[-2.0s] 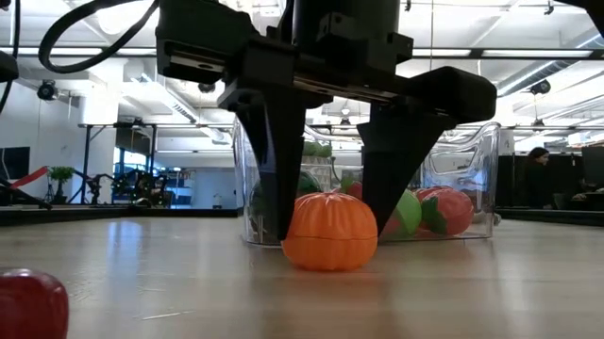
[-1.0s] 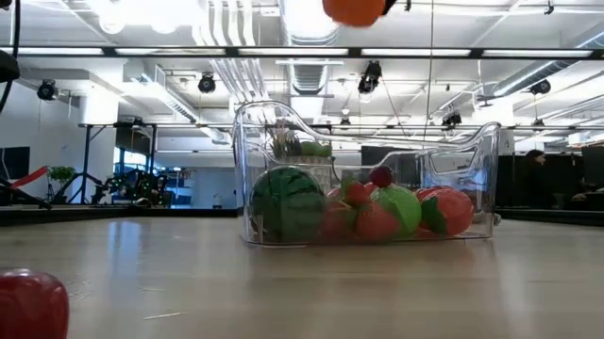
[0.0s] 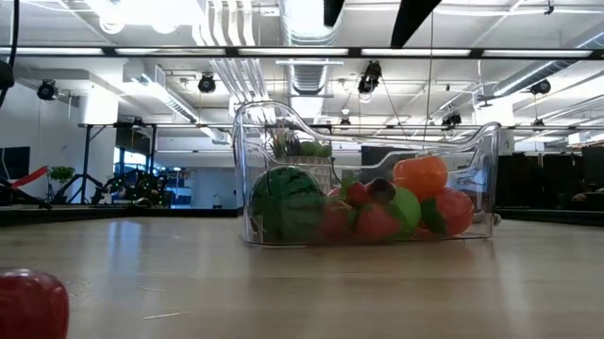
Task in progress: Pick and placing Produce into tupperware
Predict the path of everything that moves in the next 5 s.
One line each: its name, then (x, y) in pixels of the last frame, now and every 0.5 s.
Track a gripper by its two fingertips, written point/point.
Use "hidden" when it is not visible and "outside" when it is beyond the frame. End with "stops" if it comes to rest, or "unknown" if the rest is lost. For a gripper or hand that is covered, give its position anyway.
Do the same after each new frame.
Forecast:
small red toy strawberry: hidden hidden hidden hidden hidden (288, 72) (316, 121) (335, 185) stops
robot's left gripper: outside outside outside outside (90, 110)/(73, 105) (266, 40)/(264, 26) (326, 94)/(332, 83) (269, 95)/(280, 59) (169, 16)/outside (137, 100)/outside (178, 181)/outside
robot's right gripper: (333, 32)/(394, 52) (349, 8)/(412, 34) (350, 10)/(409, 35) (349, 9)/(409, 35) outside outside outside outside/(509, 7) outside outside outside

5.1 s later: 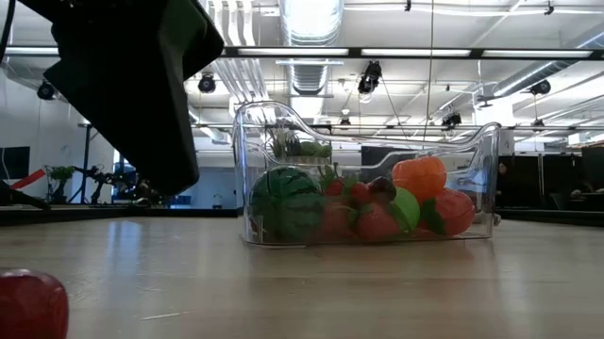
glossy dark red toy fruit: (25, 311) (25, 311) (25, 311) (25, 311) (25, 310) (26, 310) (53, 279) (160, 158) hidden hidden hidden
robot's left gripper: (183, 177)/outside (131, 179)/outside (160, 177)/outside (122, 234)/outside (111, 303)/outside (125, 317)/outside (95, 328)/outside (232, 122)/(214, 111) (325, 63)/(329, 60) (325, 93)/(343, 73) outside

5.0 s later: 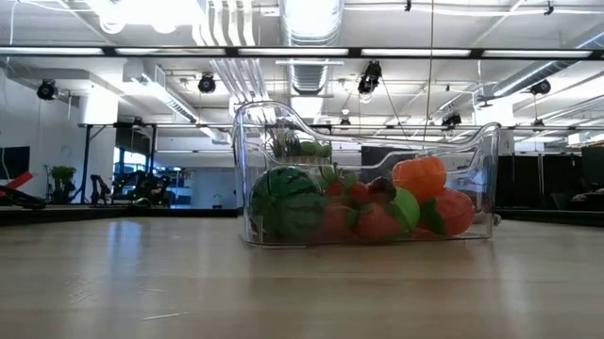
robot's left gripper: outside outside (179, 29)/outside (147, 96)/(135, 65) (151, 127)/(148, 101) (153, 140)/(151, 123) (154, 147)/(153, 131) (154, 149)/(153, 134) stops
robot's right gripper: outside outside outside outside/(492, 35) (517, 12)/(485, 62) stops

